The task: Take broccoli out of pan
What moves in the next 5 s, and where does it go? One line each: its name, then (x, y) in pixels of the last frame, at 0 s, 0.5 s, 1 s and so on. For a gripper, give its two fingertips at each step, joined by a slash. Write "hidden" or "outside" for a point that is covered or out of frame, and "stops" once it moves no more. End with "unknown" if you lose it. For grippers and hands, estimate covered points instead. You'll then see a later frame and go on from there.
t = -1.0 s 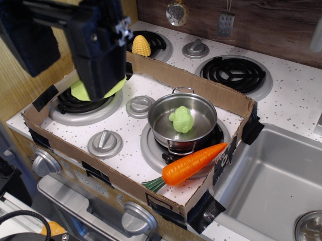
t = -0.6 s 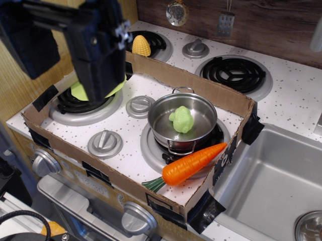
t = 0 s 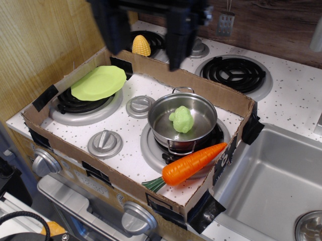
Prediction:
green toy broccoli: (182, 119) (182, 119) (182, 119) (182, 119) (182, 119) (182, 119) (180, 119) (175, 109) (159, 59) (90, 69) (91, 106)
black robot gripper: (116, 54)/(174, 70) (153, 57)/(204, 63) (156, 72)/(202, 70) (156, 95)/(198, 92) (159, 105)/(199, 104) (162, 117)/(201, 115) (165, 125)/(198, 123) (163, 114)/(188, 114) (144, 63)/(174, 63) (77, 74)/(103, 74) (80, 112)/(102, 110)

